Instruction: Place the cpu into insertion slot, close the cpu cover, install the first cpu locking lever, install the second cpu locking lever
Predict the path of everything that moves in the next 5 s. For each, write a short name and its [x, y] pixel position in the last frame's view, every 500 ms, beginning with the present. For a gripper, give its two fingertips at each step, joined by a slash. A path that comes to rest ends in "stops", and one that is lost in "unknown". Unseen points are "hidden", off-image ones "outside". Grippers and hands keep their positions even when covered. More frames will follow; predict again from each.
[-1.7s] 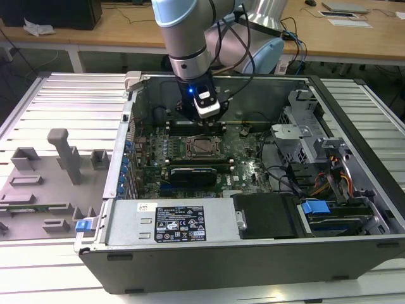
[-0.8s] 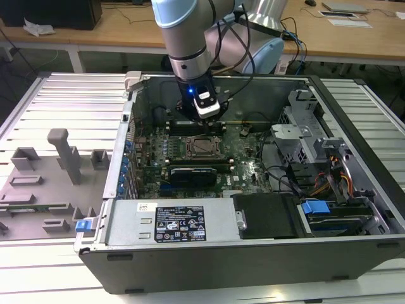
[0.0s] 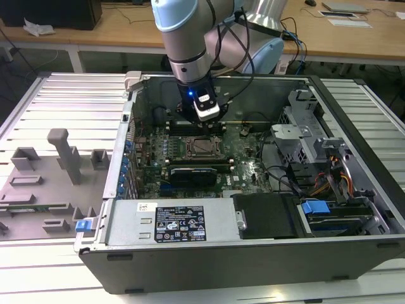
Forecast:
gripper: [208, 133]/[208, 133] [208, 134]/[208, 134] [208, 135]/[208, 135] [208, 136]/[208, 136] [208, 136]/[208, 136] [209, 134]/[208, 134] [209, 132]/[209, 132] [209, 129]/[209, 129] [209, 128]/[209, 128] [205, 129]/[204, 129] [200, 130]/[200, 130]

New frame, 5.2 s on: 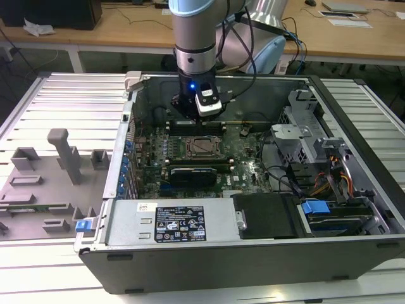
gripper: [200, 130]/[200, 130] [200, 132]/[200, 132] [200, 136]/[200, 136] [201, 140]/[200, 140] [200, 142]/[200, 141] [200, 142]/[200, 142] [203, 142]/[202, 142] [204, 142]/[204, 142] [204, 140]/[204, 140] stops

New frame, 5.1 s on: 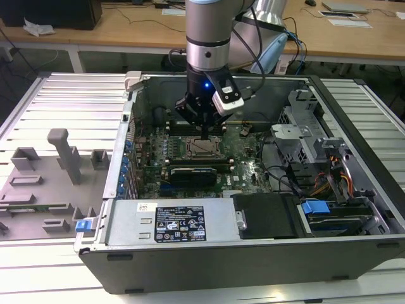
gripper: [205, 137]/[205, 137] [205, 137]/[205, 137] [205, 138]/[205, 138] [205, 138]/[205, 138] [205, 138]/[205, 138] [205, 139]/[205, 139] [205, 142]/[205, 142] [205, 146]/[205, 146] stops

